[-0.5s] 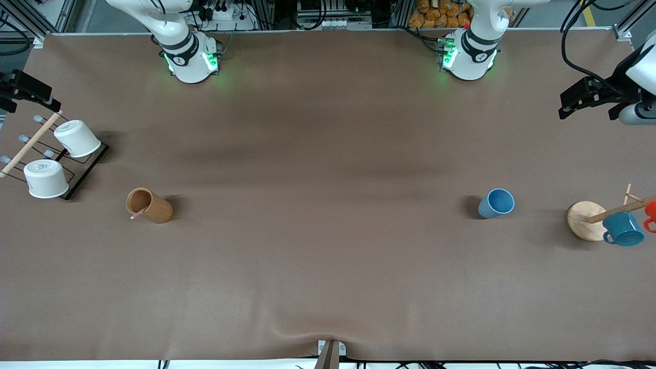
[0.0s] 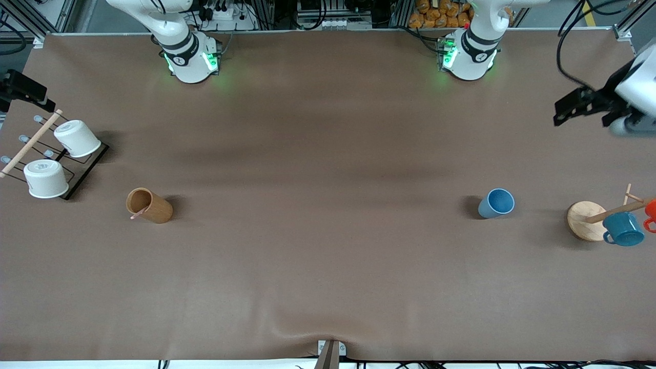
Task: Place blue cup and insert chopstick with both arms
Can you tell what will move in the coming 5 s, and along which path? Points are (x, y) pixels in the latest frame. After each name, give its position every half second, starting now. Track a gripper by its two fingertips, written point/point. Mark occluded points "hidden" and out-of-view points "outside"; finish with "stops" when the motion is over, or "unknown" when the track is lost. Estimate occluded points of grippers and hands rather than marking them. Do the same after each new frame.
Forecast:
blue cup: (496, 203) (496, 203) (496, 203) (481, 204) (454, 205) (421, 204) (350, 184) (331, 175) stops
pink chopstick: (141, 211) (141, 211) (141, 211) (141, 211) (141, 211) (141, 210) (140, 203) (132, 190) (175, 189) (241, 182) (304, 162)
robot's left gripper: (557, 123)/(602, 123) (526, 182)/(562, 181) (505, 199)/(535, 198) (501, 204)/(520, 203) (503, 207)/(504, 207) (430, 205)/(432, 205) (360, 184)/(362, 184) (341, 175)/(342, 175) (340, 178)/(359, 177) (410, 185)/(444, 176) (479, 182)/(515, 171)
robot's right gripper: (11, 108)/(53, 109) (53, 165)/(91, 165) (104, 206)/(137, 204) (111, 217)/(144, 214) (118, 217)/(145, 215) (132, 216)/(135, 216) (123, 210)/(127, 210) (111, 194)/(114, 193) (158, 188)/(162, 187) (231, 182)/(234, 180) (306, 153)/(309, 151)

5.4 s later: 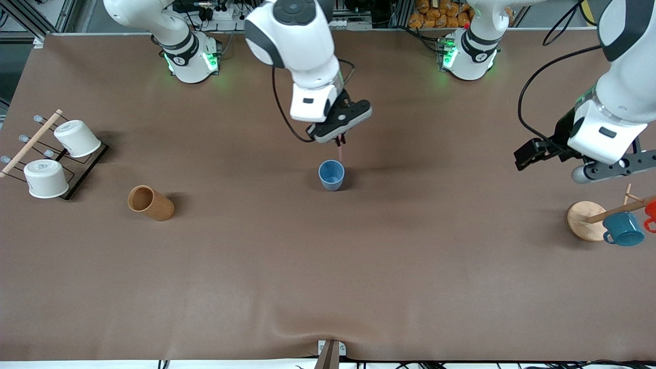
pink chopstick: (340, 152) (336, 158) (335, 165) (334, 172) (332, 176) (331, 177) stops
robot's left gripper: (519, 167)/(558, 159) (531, 145)/(572, 137) (543, 130)/(583, 125) (542, 124)/(583, 119) (542, 118)/(583, 114) (541, 117)/(583, 114) (541, 117)/(583, 113) (542, 117)/(583, 113) (542, 117)/(584, 113) (544, 115)/(586, 111) (549, 113)/(591, 109)
robot's right gripper: (338, 144)/(341, 142) (337, 149)/(340, 148) (336, 156)/(339, 154) (335, 165)/(338, 164) (331, 167)/(334, 166) (325, 169)/(336, 163) (307, 171)/(335, 157) (229, 184)/(265, 174) (127, 171)/(167, 167) (30, 134)/(72, 132) (19, 119)/(62, 118)

